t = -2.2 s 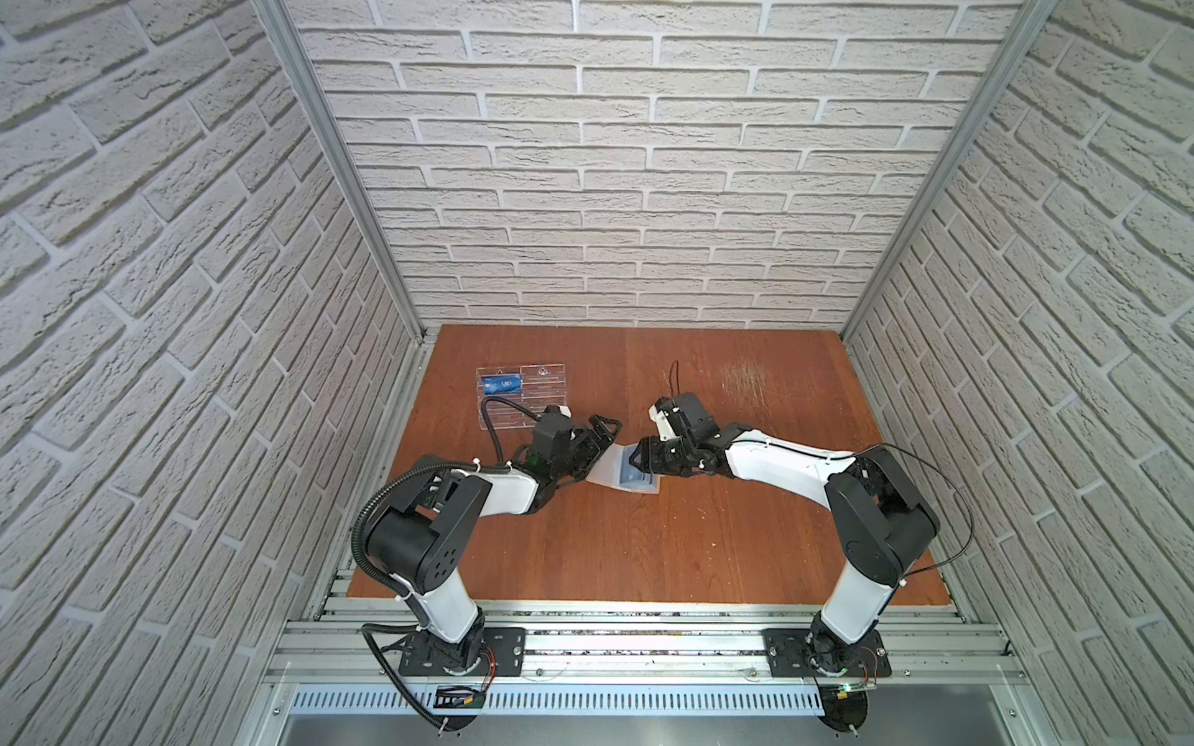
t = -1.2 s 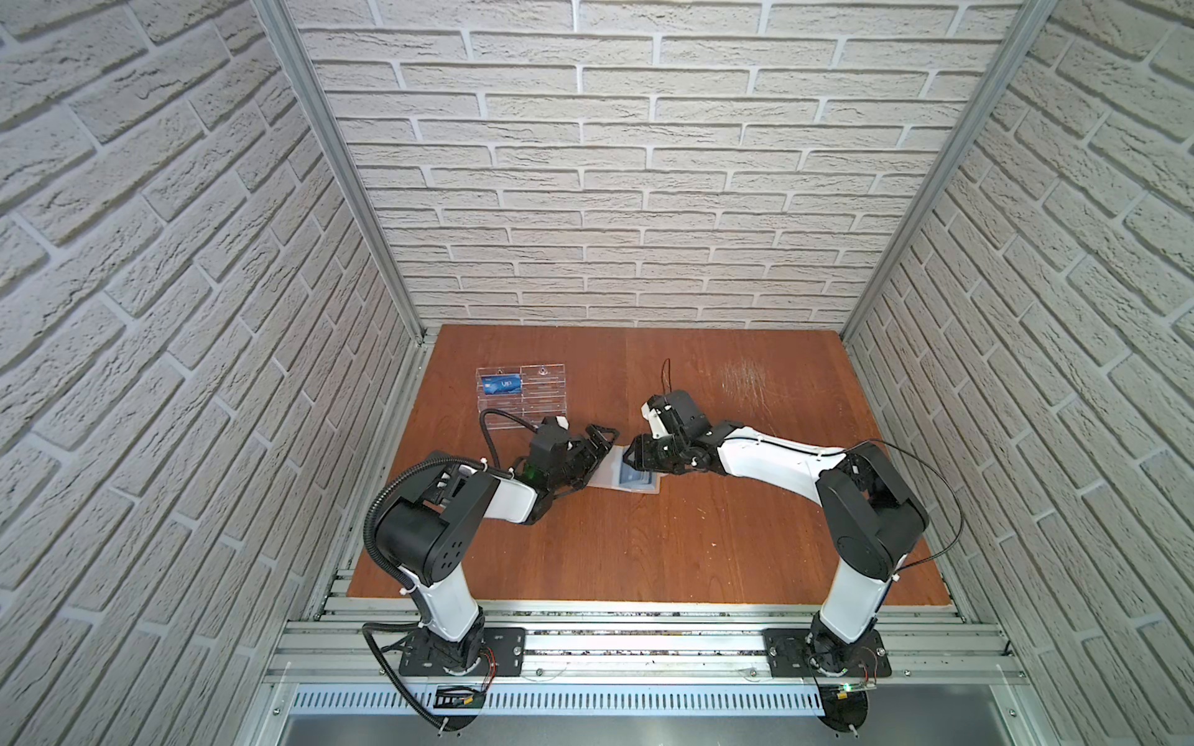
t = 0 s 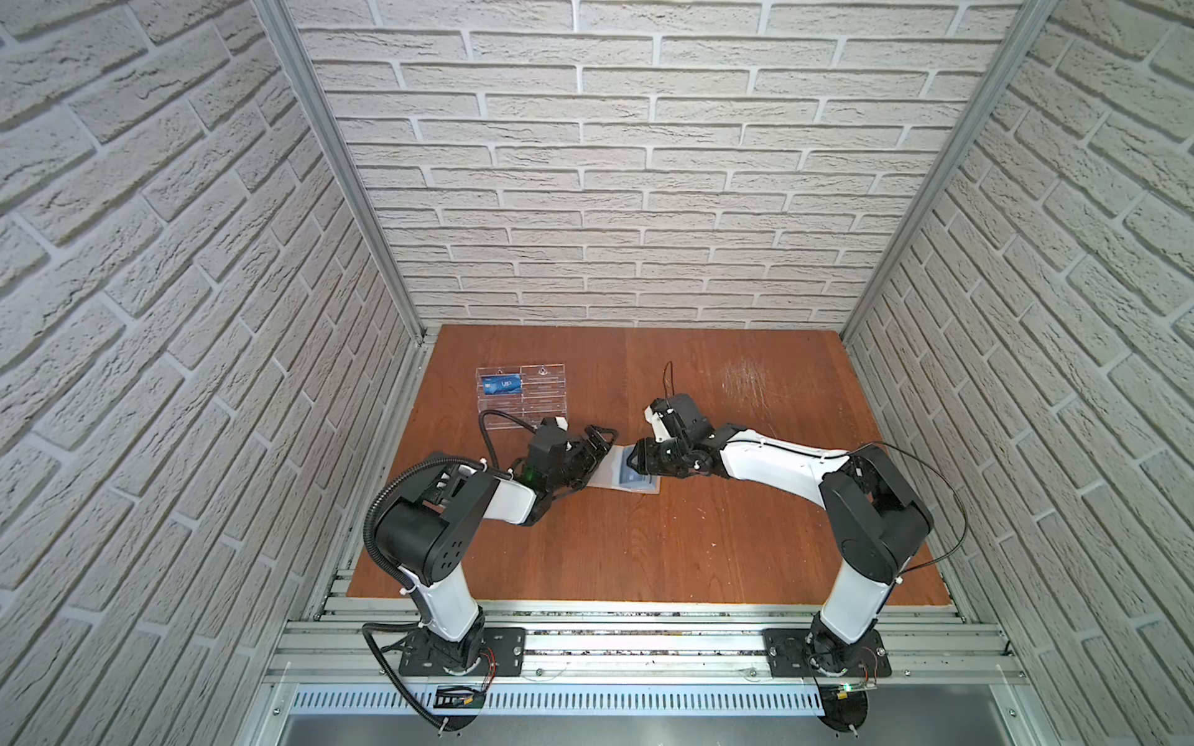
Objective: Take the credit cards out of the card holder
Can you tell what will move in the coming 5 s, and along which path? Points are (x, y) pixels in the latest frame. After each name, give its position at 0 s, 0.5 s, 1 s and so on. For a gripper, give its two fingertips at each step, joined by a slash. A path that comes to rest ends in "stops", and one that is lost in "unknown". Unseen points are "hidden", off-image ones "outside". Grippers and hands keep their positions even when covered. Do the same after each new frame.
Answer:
blue credit card: (638, 472) (638, 472) (638, 472) (638, 472) (638, 472) (638, 472) (638, 472) (637, 471) (631, 469) (623, 466) (612, 464)
robot's left gripper: (597, 461)/(616, 434) (597, 462)/(616, 434) (597, 462)/(616, 434) (597, 462)/(616, 434) (597, 462)/(616, 434) (597, 462)/(615, 434) (596, 462)/(614, 435) (596, 462)/(614, 435) (591, 463)/(608, 435) (565, 454)/(580, 424) (564, 458)/(580, 428)
robot's right gripper: (628, 462)/(646, 464) (627, 462)/(645, 463) (625, 461)/(645, 463) (624, 461)/(645, 463) (624, 460)/(646, 462) (624, 458)/(645, 460) (624, 460)/(645, 462) (622, 460)/(643, 462) (610, 456)/(632, 457) (600, 464)/(620, 466) (601, 463)/(621, 465)

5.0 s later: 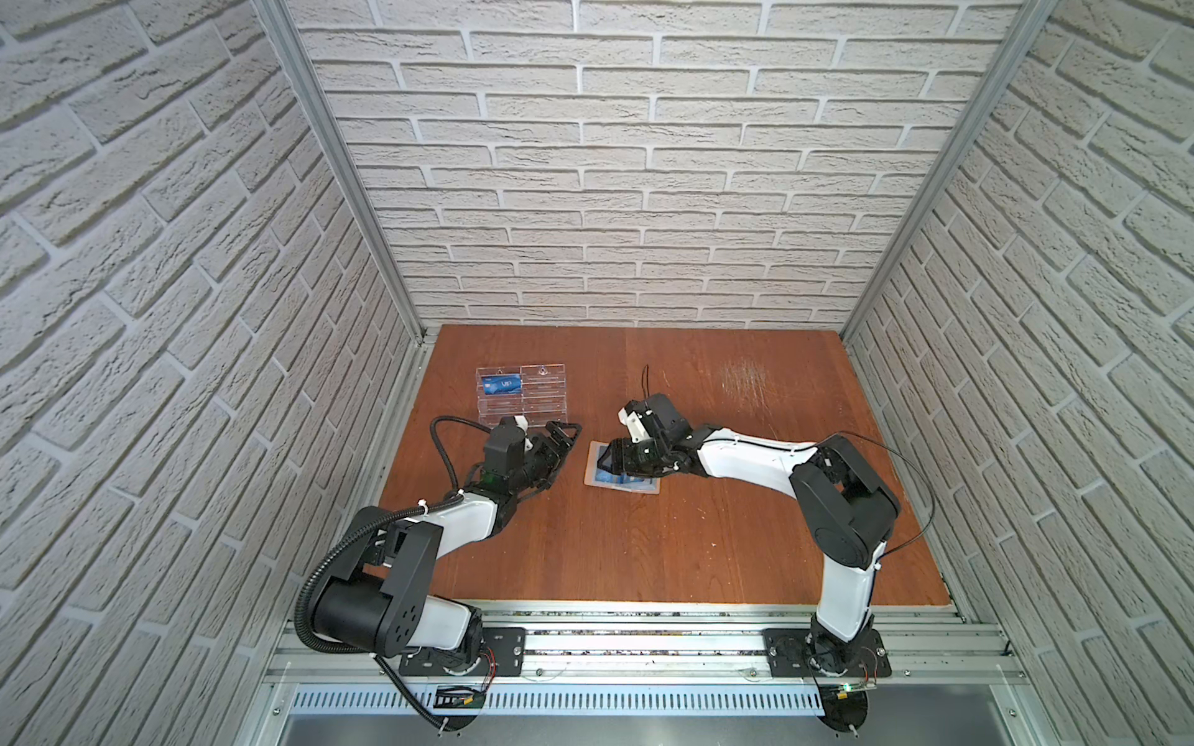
robot's left gripper: (564, 458)/(580, 428) (593, 446)/(612, 418) (605, 457)/(623, 429) (613, 457)/(630, 430) (619, 460)/(634, 437) (621, 463)/(636, 443) (622, 467)/(635, 450) (623, 468)/(634, 454) stops
robot's right gripper: (601, 462)/(621, 465) (618, 466)/(637, 469) (628, 462)/(643, 466) (633, 463)/(646, 466) (636, 464)/(647, 466) (639, 464)/(648, 466) stops

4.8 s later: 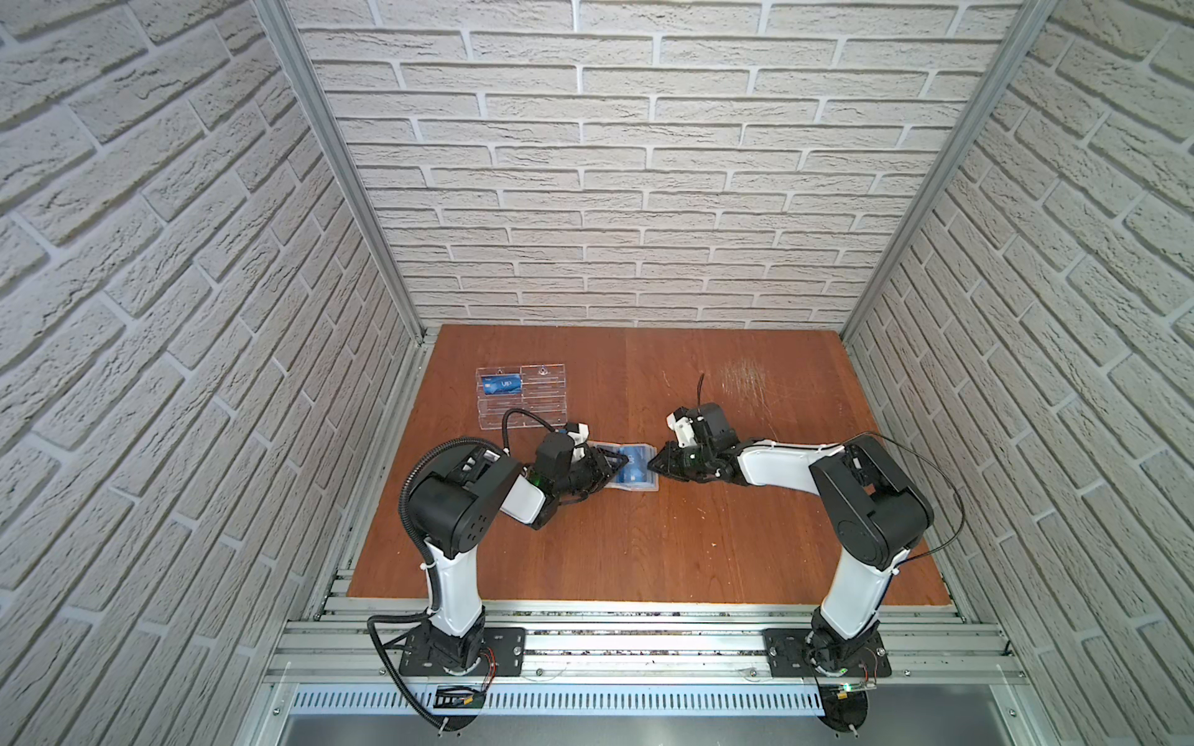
robot's left gripper: (623, 467)/(629, 460) (623, 464)/(628, 459) (623, 461)/(626, 457) (621, 458)/(624, 455) (622, 455)/(623, 454) (623, 457)/(623, 457) (618, 458)/(618, 457) (607, 461)/(608, 460) (602, 466)/(602, 465) (595, 463)/(596, 463) (586, 465)/(587, 465)

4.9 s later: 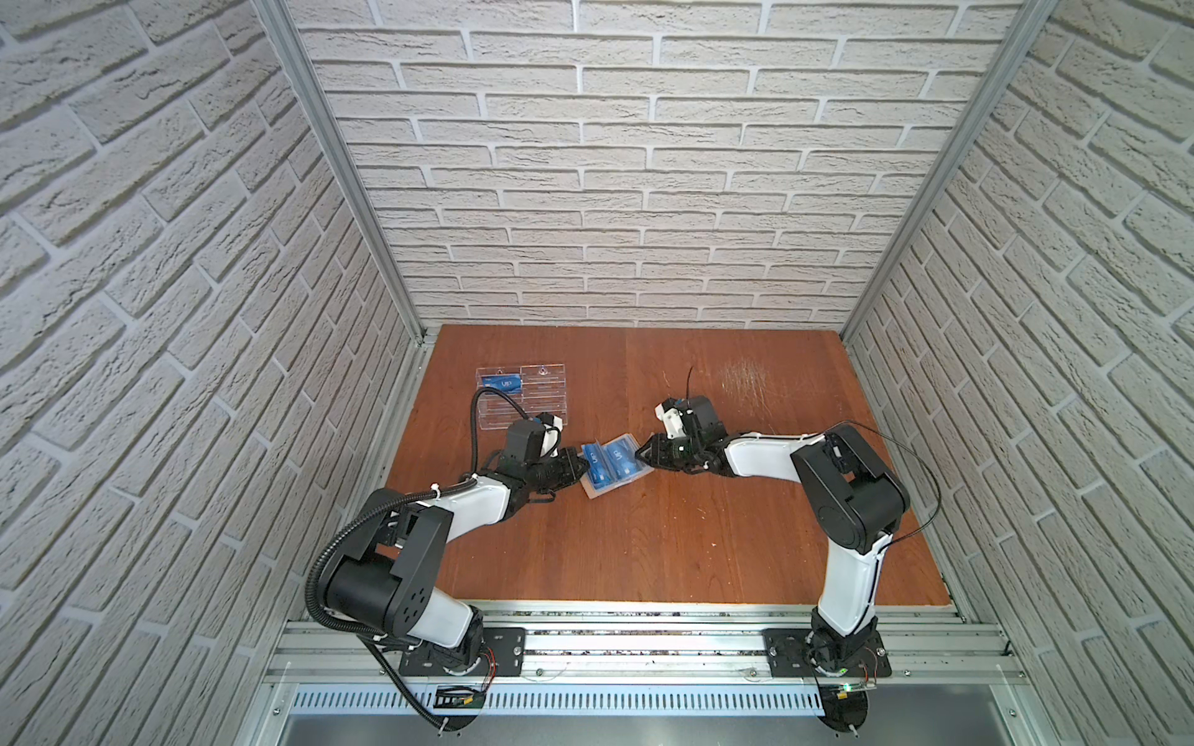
robot's left gripper: (587, 466)/(588, 465) (581, 462)/(582, 462) (581, 457)/(582, 457) (601, 437)/(602, 437) (598, 428)/(599, 428) (543, 464)/(566, 442) (551, 467)/(574, 441) (560, 459)/(578, 437) stops
robot's right gripper: (636, 457)/(645, 459) (635, 461)/(648, 463) (626, 467)/(646, 466) (623, 471)/(647, 468) (628, 471)/(653, 469) (602, 464)/(629, 456) (610, 466)/(640, 457) stops

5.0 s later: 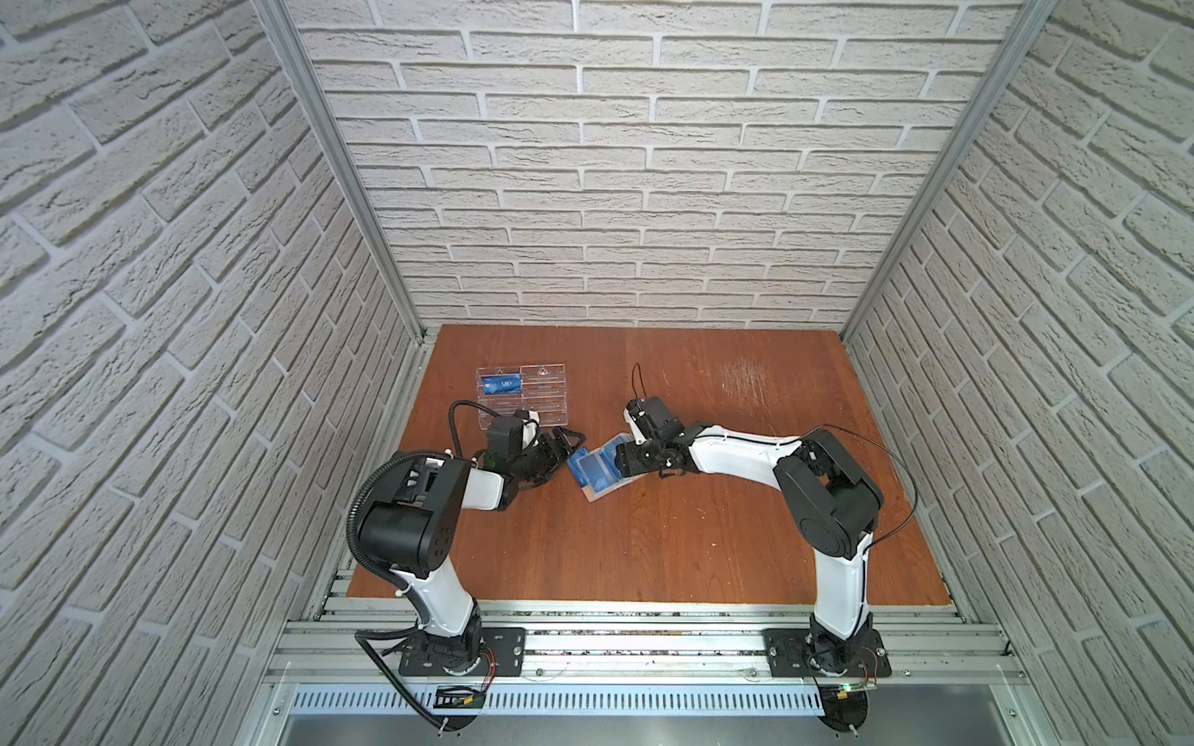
robot's left gripper: (567, 459)/(585, 439) (576, 460)/(593, 444) (580, 460)/(595, 445) (575, 455)/(588, 442) (578, 447)/(591, 438) (580, 445)/(591, 438) (580, 447)/(592, 440) (581, 440)/(593, 435) (583, 457)/(593, 452) (588, 450)/(594, 446) (598, 451)/(604, 446)

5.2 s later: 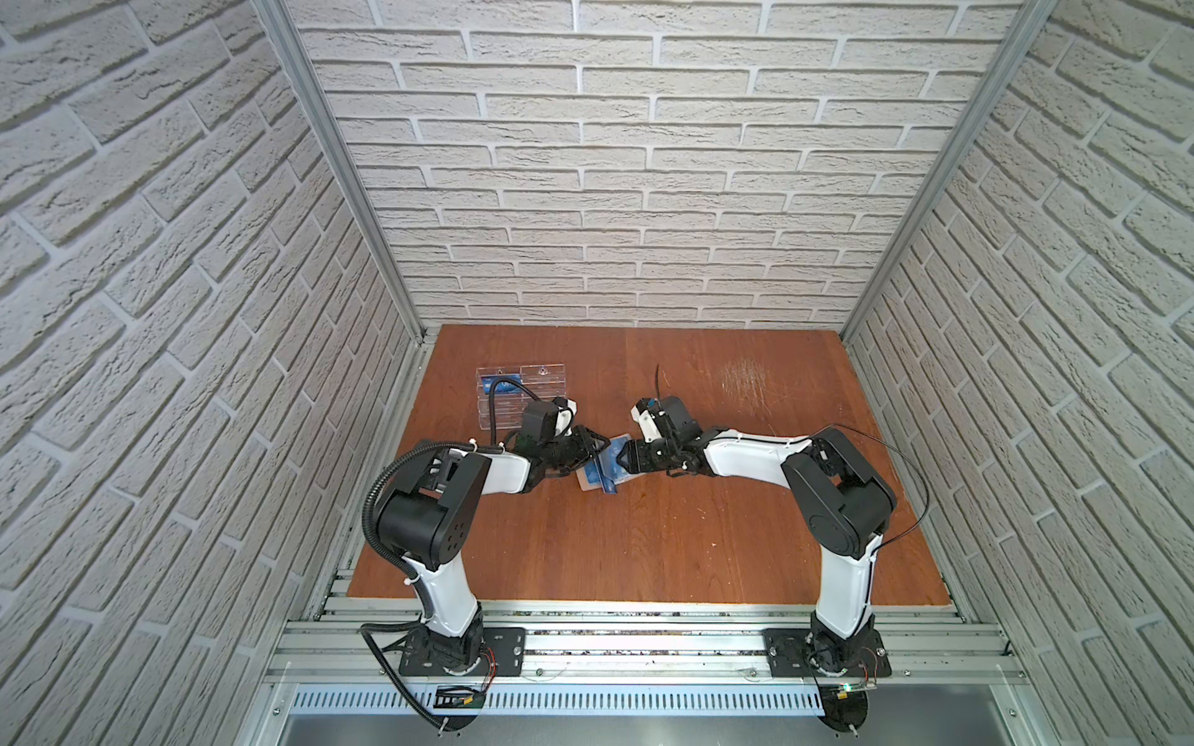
blue credit card: (606, 476) (605, 483) (603, 491) (603, 496) (601, 498) (598, 499) (592, 503) (587, 507) (582, 510) stops
robot's left gripper: (604, 448)/(611, 443) (609, 451)/(615, 446) (606, 464)/(613, 460) (605, 468)/(610, 464) (604, 472)/(608, 468) (602, 474)/(606, 471) (596, 477)/(599, 475) (590, 482)/(592, 479) (583, 485)/(585, 483) (578, 487)/(579, 486) (572, 487)/(573, 487)
robot's right gripper: (617, 462)/(637, 460) (620, 468)/(642, 466) (633, 485)/(657, 483) (611, 509)/(634, 504) (600, 515)/(623, 514) (590, 507)/(612, 507) (587, 503)/(607, 505) (585, 499)/(605, 501) stops

